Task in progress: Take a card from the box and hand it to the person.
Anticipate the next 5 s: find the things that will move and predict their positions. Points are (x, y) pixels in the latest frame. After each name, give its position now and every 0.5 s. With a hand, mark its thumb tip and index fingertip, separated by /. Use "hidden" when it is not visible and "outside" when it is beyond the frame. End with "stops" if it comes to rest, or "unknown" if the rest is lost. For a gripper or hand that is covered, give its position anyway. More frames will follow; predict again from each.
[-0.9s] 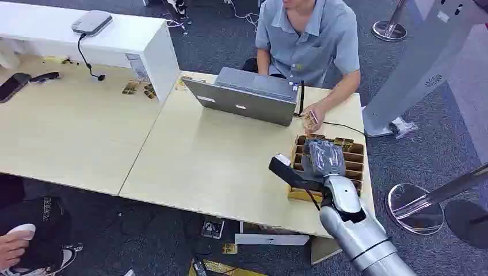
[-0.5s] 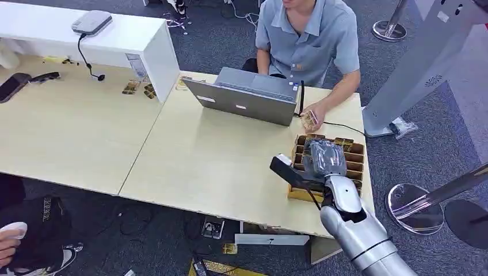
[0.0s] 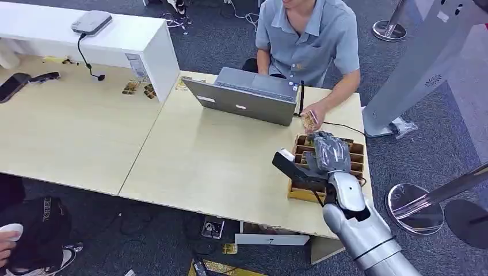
gold card: (308, 158) (308, 158) (308, 158) (308, 158) (309, 156) (313, 144) (321, 126) (328, 116) (327, 115) (322, 114) (316, 111)
white cup: (8, 233) (19, 239) (21, 241) (19, 240) (15, 238) hidden hidden hidden (5, 219) (11, 223) hidden
five-fingered robot hand: (308, 152)/(309, 135) (310, 151)/(310, 136) (310, 157)/(310, 145) (311, 160)/(312, 152) (313, 158)/(314, 152) (318, 146)/(318, 140) (327, 129)/(327, 122) (333, 119)/(334, 112) (332, 119)/(333, 112) (325, 129)/(332, 107) (310, 149)/(332, 106)
human hand on the right: (302, 113)/(307, 130) (302, 113)/(307, 130) (302, 113)/(307, 130) (302, 113)/(307, 130) (302, 113)/(307, 130) (303, 112)/(308, 128) (308, 117)/(311, 128) (309, 116)/(308, 124) (307, 112)/(308, 123) (307, 110)/(310, 123) (305, 111)/(303, 120)
human hand on the left: (0, 232)/(18, 234) (9, 239)/(30, 239) (11, 240)/(32, 240) (8, 240)/(30, 240) (3, 238)/(24, 238) outside outside outside (0, 216)/(11, 226) (0, 218)/(20, 222) outside

